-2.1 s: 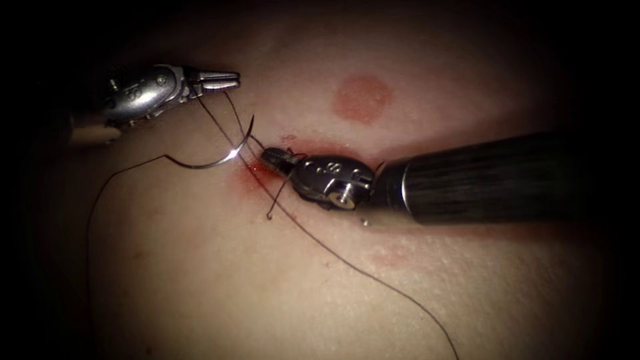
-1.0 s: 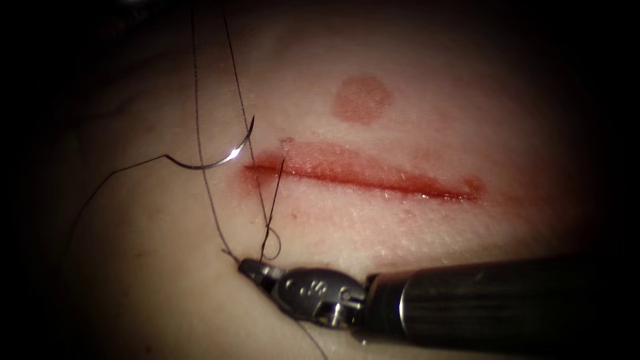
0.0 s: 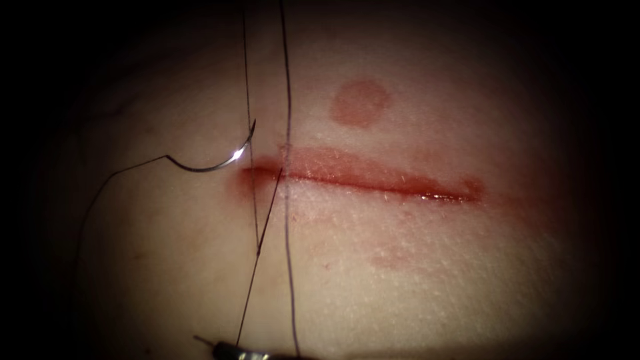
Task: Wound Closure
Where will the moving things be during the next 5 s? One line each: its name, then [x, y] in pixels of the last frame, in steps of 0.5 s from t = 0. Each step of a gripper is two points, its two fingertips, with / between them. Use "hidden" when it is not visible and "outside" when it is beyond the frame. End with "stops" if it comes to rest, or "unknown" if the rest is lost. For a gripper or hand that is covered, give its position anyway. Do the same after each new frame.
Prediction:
black suture thread: [254, 185] [270, 185] [282, 185] stops
left gripper: outside outside outside outside outside [211, 15]/[215, 30] [200, 79]/[205, 117] [240, 106]/[256, 125] [258, 108]/[269, 121] [247, 104]/[258, 118] [237, 98]/[250, 113]
right gripper: [217, 345]/[213, 351] [231, 333]/[227, 339] [242, 324]/[238, 331] [242, 328]/[238, 335] [240, 332]/[236, 339] [232, 334]/[228, 341] [233, 336]/[229, 343] [229, 338]/[225, 345] [227, 339]/[223, 346] [226, 345]/[222, 352] [224, 348]/[221, 354]

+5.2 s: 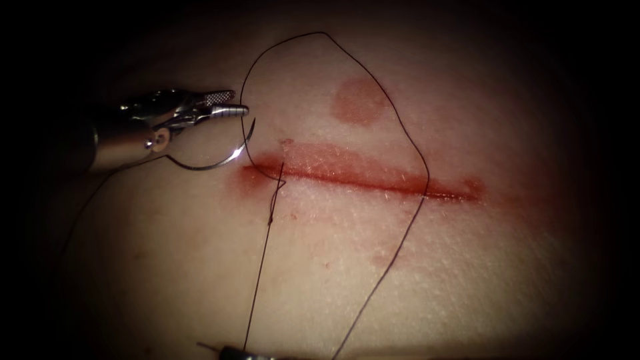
black suture thread: [278, 186] [278, 186] [278, 186] [278, 185] [276, 181] [276, 186] [277, 189] [279, 191] [280, 190] [284, 184] [292, 186]
left gripper: [234, 95]/[248, 111] [236, 96]/[251, 112] [239, 96]/[254, 112] [241, 96]/[257, 112] [242, 95]/[257, 111] [234, 99]/[249, 116] [236, 97]/[248, 112] [245, 91]/[251, 101] [262, 75]/[264, 80] [313, 24]/[315, 28] [356, 0]/[358, 0]

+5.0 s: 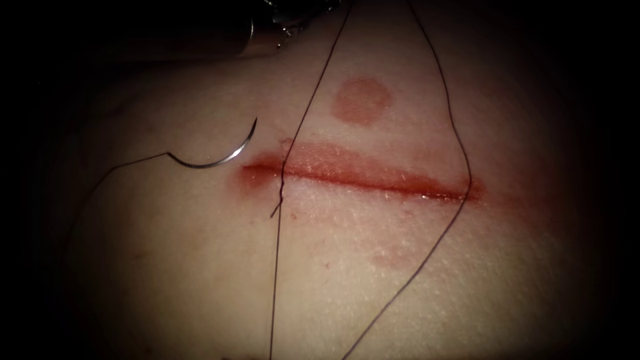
left gripper: [356, 0]/[358, 0] outside outside outside outside [279, 0]/[297, 14] [291, 1]/[309, 27] [294, 2]/[311, 29] [297, 3]/[313, 32] [287, 18]/[308, 44] [290, 21]/[312, 45]
right gripper: outside outside outside outside [258, 340]/[251, 356] [282, 344]/[279, 350] [281, 347]/[277, 353] outside outside outside outside

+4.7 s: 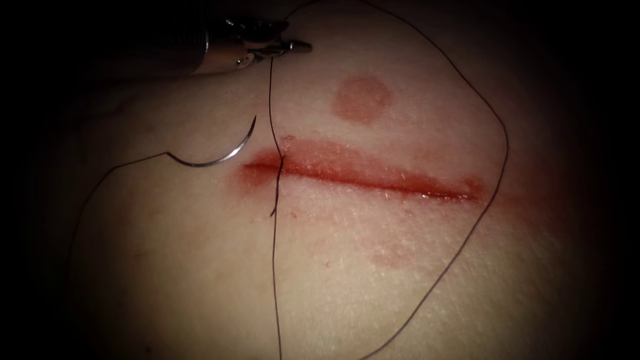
left gripper: [289, 24]/[311, 48] [290, 19]/[313, 43] [297, 20]/[320, 44] [302, 20]/[325, 45] [299, 19]/[322, 44] [303, 25]/[327, 50] [289, 0]/[309, 10] [298, 0]/[313, 9] [298, 0]/[310, 7] [292, 0]/[301, 4] [286, 0]/[292, 1]

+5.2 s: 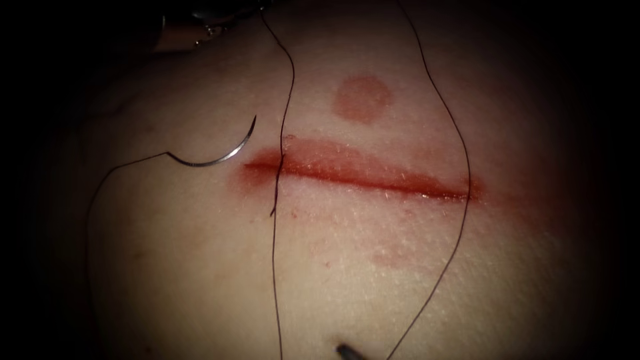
black suture thread: [290, 186] [291, 186] [292, 186] [292, 186] [292, 186] [292, 186] [292, 185] [294, 184] [298, 186] [300, 195] [300, 202]
left gripper: [284, 0]/[288, 0] [289, 0]/[293, 1] [295, 0]/[298, 2] [307, 0]/[310, 5] [310, 0]/[313, 6] [301, 0]/[304, 3] [294, 0]/[297, 0] [297, 0]/[300, 0] [304, 16]/[307, 20] [304, 78]/[307, 86] [284, 138]/[287, 146]
right gripper: [339, 347]/[329, 359] [321, 237]/[311, 257] [303, 128]/[293, 155] [302, 120]/[294, 146] [303, 124]/[295, 149] [297, 120]/[286, 152] [284, 97]/[270, 135] [266, 64]/[250, 103] [255, 55]/[240, 90] [260, 43]/[246, 75] [267, 39]/[252, 70]

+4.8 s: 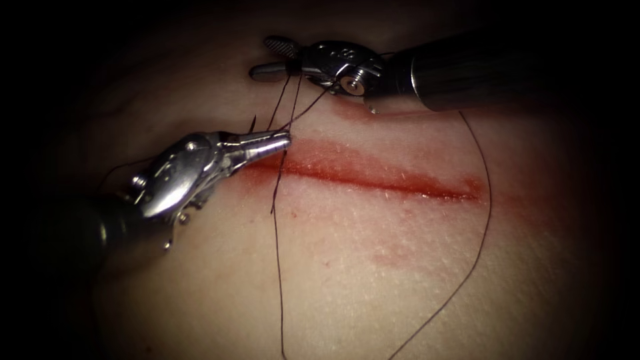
black suture thread: [298, 202] [302, 202] [306, 202] [309, 205] [310, 206] [309, 205] [312, 208] [315, 213] [310, 210] [299, 203] [290, 198]
left gripper: [288, 134]/[291, 142] [279, 144]/[281, 153] [279, 141]/[281, 150] [283, 142]/[285, 150] [282, 144]/[285, 153] [274, 139]/[276, 147] [275, 130]/[277, 138] [273, 124]/[274, 132] [265, 110]/[266, 119] [258, 95]/[259, 103] [253, 82]/[254, 91]
right gripper: [264, 41]/[249, 72] [272, 36]/[257, 68] [260, 36]/[248, 71] [247, 49]/[240, 88] [246, 49]/[240, 89] [251, 49]/[246, 89] [266, 56]/[264, 96] [272, 68]/[274, 111] [282, 70]/[286, 114] [297, 63]/[299, 106] [309, 58]/[310, 100]

